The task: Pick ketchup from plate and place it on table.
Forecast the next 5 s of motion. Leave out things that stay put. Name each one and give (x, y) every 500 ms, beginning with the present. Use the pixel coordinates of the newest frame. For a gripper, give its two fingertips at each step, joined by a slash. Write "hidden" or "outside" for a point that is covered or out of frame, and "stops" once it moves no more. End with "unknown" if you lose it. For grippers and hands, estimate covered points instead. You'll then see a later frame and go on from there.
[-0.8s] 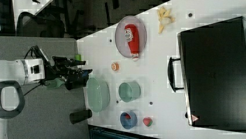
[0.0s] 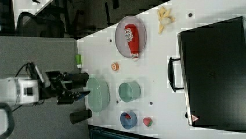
red ketchup bottle: (133, 40) (133, 40) (133, 40) (133, 40) (133, 40) (133, 40) (132, 39) (128, 40) (114, 47) (113, 57) (124, 71)
black robot gripper: (83, 75)/(90, 92) (99, 68)/(99, 79) (114, 61)/(108, 66) (128, 54)/(116, 54) (133, 46)/(121, 47) (137, 39)/(127, 40) (138, 36)/(128, 38) (134, 38)/(125, 39) (120, 44)/(111, 45) (120, 54)/(110, 54) (132, 68)/(121, 68)

